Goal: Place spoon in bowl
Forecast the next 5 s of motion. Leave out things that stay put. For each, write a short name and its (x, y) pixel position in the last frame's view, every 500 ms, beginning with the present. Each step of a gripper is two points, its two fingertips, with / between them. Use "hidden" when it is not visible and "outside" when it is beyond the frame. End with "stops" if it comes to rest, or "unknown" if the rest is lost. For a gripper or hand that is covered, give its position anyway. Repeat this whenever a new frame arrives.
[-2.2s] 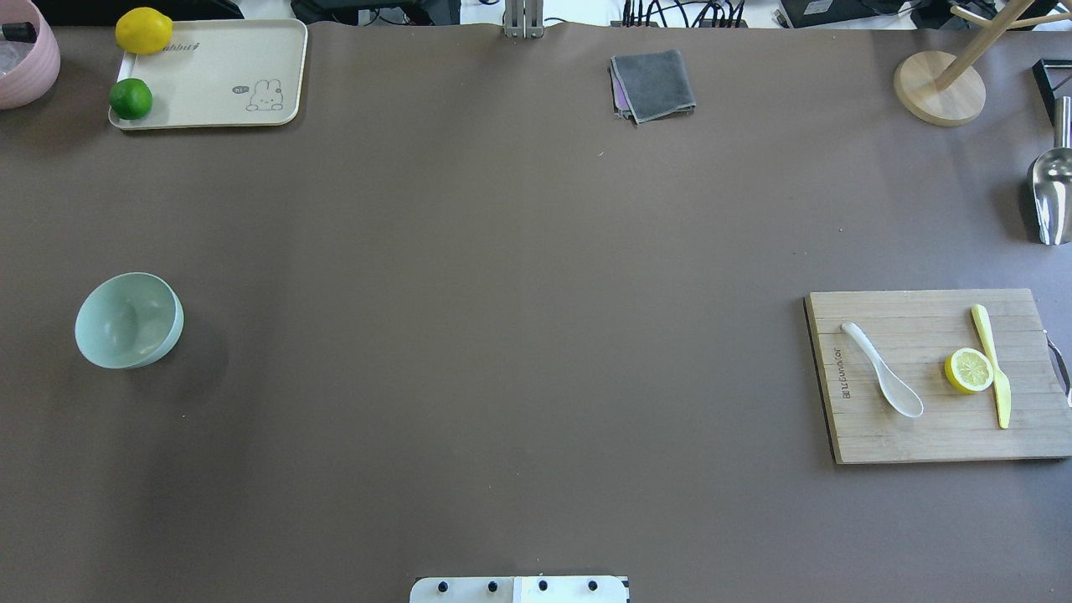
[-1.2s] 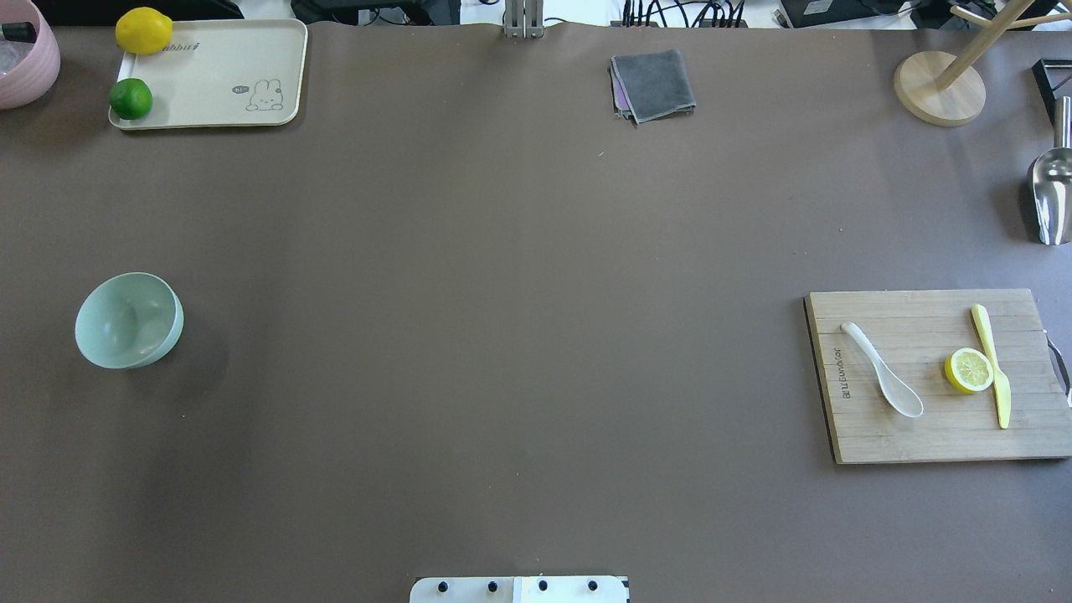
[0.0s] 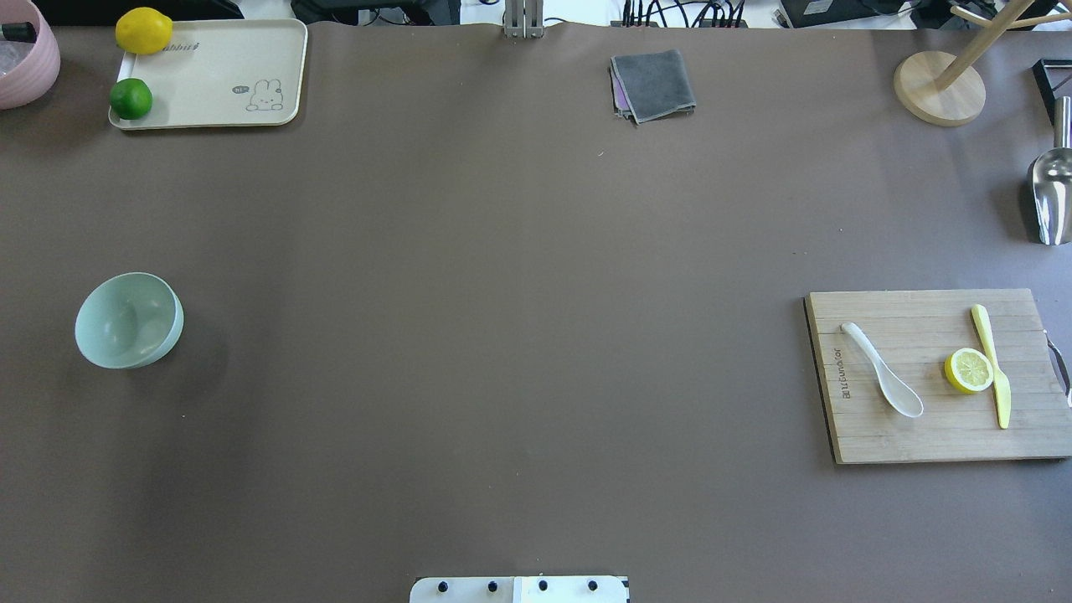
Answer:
pale green bowl: (129, 320) (129, 320) (129, 320) (129, 320) (129, 320) (129, 320) (129, 320) (129, 320) (129, 320) (163, 289) (217, 238)
robot's left gripper: outside outside outside outside outside outside/(35, 224) (68, 253)/(119, 259) (76, 273)/(128, 280) (82, 304)/(131, 313) (99, 326)/(113, 329) (128, 297)/(130, 298)

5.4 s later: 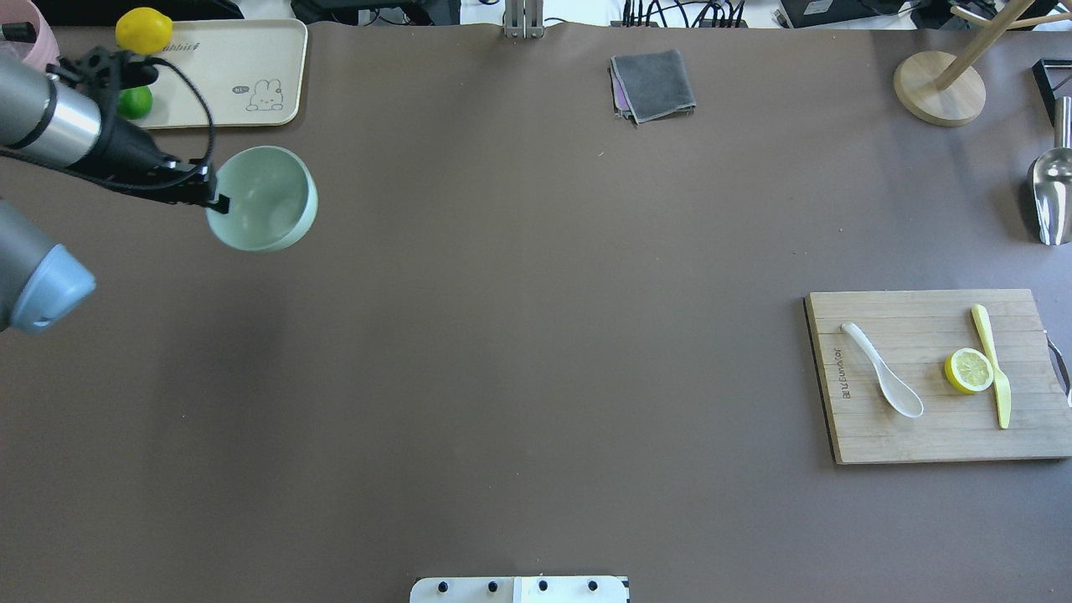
pale green bowl: (261, 198) (401, 244) (526, 286) stops
robot's left gripper: (217, 214)/(220, 214) (412, 236)/(415, 236) (481, 295)/(484, 294) (481, 301)/(484, 300) (460, 303)/(494, 298) (445, 267)/(495, 258) (386, 215)/(456, 209) (364, 195)/(434, 199) (366, 199)/(436, 204) (374, 213)/(443, 219) (378, 214)/(447, 221)
robot's right gripper: outside outside (994, 246)/(1061, 251) (919, 282)/(984, 283) (901, 297)/(967, 295) (890, 309)/(954, 306) (837, 325)/(897, 311) (836, 334)/(891, 311) (845, 342)/(898, 317) (841, 349)/(892, 326) (840, 350)/(881, 332)

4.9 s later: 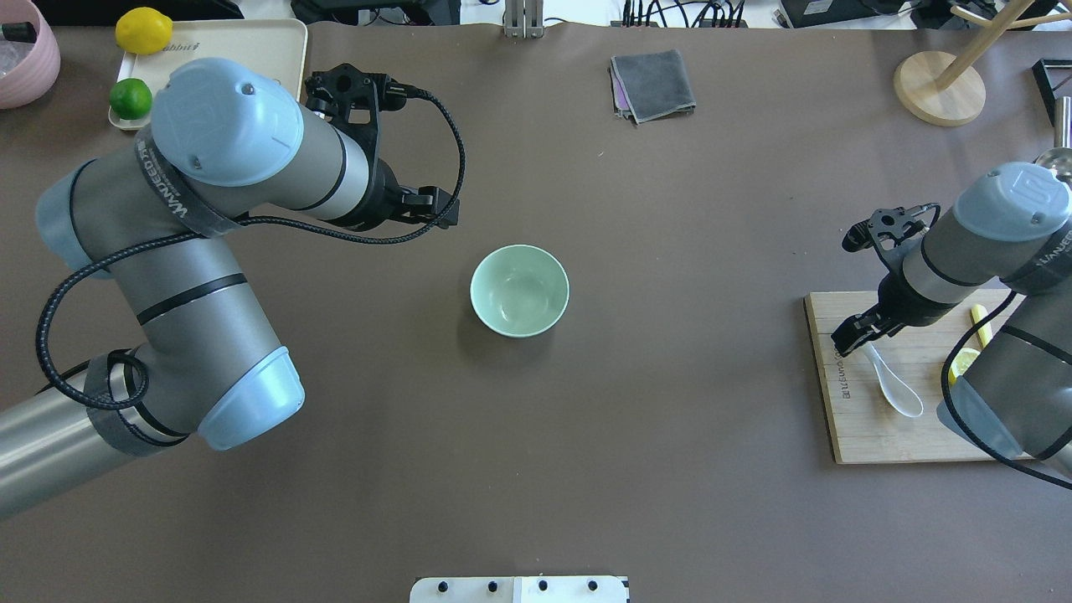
white ceramic spoon: (884, 372) (884, 372) (880, 370) (861, 333) (793, 273) (673, 229) (565, 239) (524, 272) (526, 285) (524, 276) (524, 276)
robot's left gripper: (376, 214)/(445, 220) (381, 218)/(450, 224) (386, 223)/(454, 231) (383, 225)/(451, 233) (334, 211)/(400, 226) (221, 189)/(287, 211) (181, 184)/(247, 205) (174, 188)/(240, 209) (176, 187)/(242, 208) (178, 186)/(243, 207) (171, 179)/(237, 203)
robot's right gripper: (839, 349)/(885, 329) (841, 352)/(877, 336) (848, 346)/(858, 341) (829, 303)/(840, 299) (762, 229)/(774, 227) (652, 189)/(665, 190) (545, 202)/(557, 206) (523, 234)/(535, 236) (527, 250)/(539, 252) (510, 240)/(551, 249) (585, 188)/(653, 204)

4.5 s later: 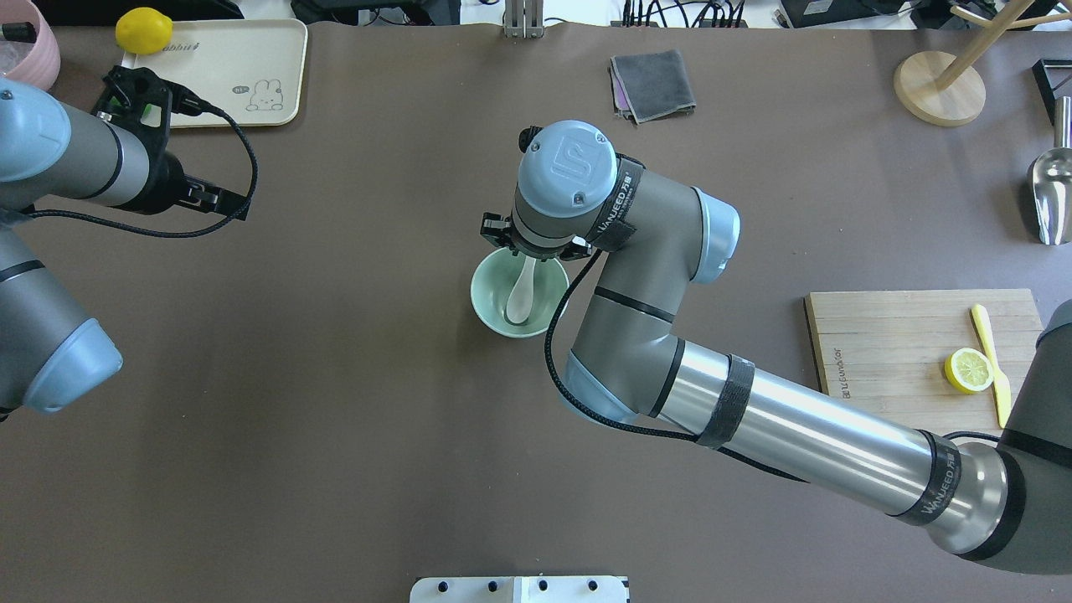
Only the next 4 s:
robot's left gripper: (177, 186)/(243, 207) (174, 181)/(240, 203) (129, 173)/(194, 202) (19, 178)/(86, 200) outside outside outside stops
robot's right gripper: (512, 243)/(548, 250) (569, 189)/(635, 206) (800, 202)/(868, 204) (989, 207)/(1055, 200) outside outside outside stops

